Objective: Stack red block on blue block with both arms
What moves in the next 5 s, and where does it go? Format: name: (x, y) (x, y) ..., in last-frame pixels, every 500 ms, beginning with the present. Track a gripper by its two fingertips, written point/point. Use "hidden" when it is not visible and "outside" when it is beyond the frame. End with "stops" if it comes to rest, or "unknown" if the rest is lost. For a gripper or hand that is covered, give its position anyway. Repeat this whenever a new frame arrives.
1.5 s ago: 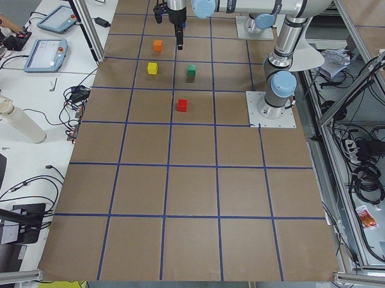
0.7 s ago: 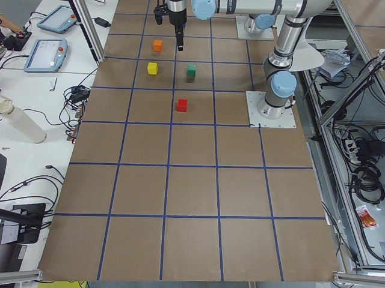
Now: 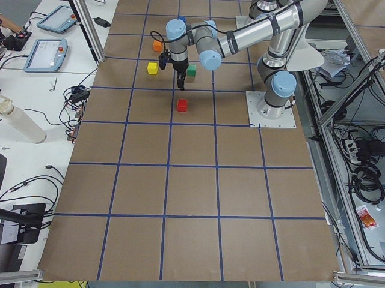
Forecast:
red block: (182, 106) (182, 106) (182, 106) (178, 96) (173, 84) (170, 69) (170, 51) (174, 51) (176, 54) (177, 57) (177, 58)
robot's left gripper: (183, 91)/(184, 78) (182, 106)/(186, 94) (181, 112)/(184, 101) (179, 111)/(182, 104) (173, 99)/(176, 93) (169, 74)/(170, 67) (171, 55)/(171, 48) (175, 55)/(175, 49) (177, 60)/(177, 55) (171, 60)/(171, 50) (164, 58)/(166, 47)
robot's right gripper: outside outside outside outside outside outside outside outside outside outside (184, 2)/outside

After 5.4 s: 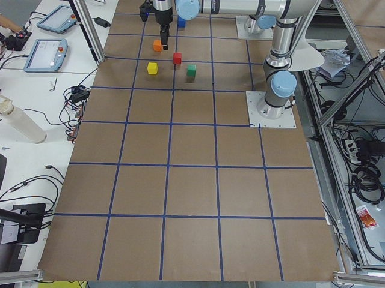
red block: (177, 58) (177, 58) (177, 58) (177, 58) (177, 59) (177, 52) (176, 44) hidden hidden (180, 13) (181, 14)
robot's left gripper: (166, 50)/(168, 38) (167, 42)/(167, 30) (176, 42)/(176, 29) (183, 45)/(183, 33) (183, 45)/(183, 33) (178, 44)/(178, 32) stops
robot's right gripper: (179, 12)/(178, 5) (179, 36)/(177, 28) (178, 52)/(177, 43) (179, 58)/(178, 50) (180, 61)/(179, 54) (180, 58)/(179, 53) (177, 35)/(178, 31) (175, 19)/(176, 15) (179, 15)/(179, 11) (182, 14)/(181, 10) (183, 15)/(183, 11)

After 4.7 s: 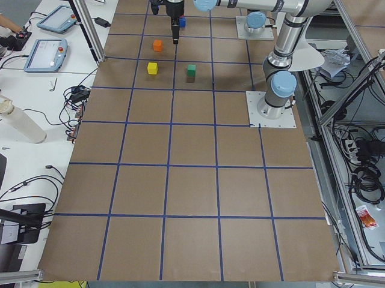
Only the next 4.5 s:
robot's right gripper: (183, 14)/(182, 11) (183, 15)/(183, 12) (184, 16)/(183, 13) (184, 17)/(183, 13) (182, 13)/(181, 8) (178, 2)/outside outside (182, 0)/outside outside outside

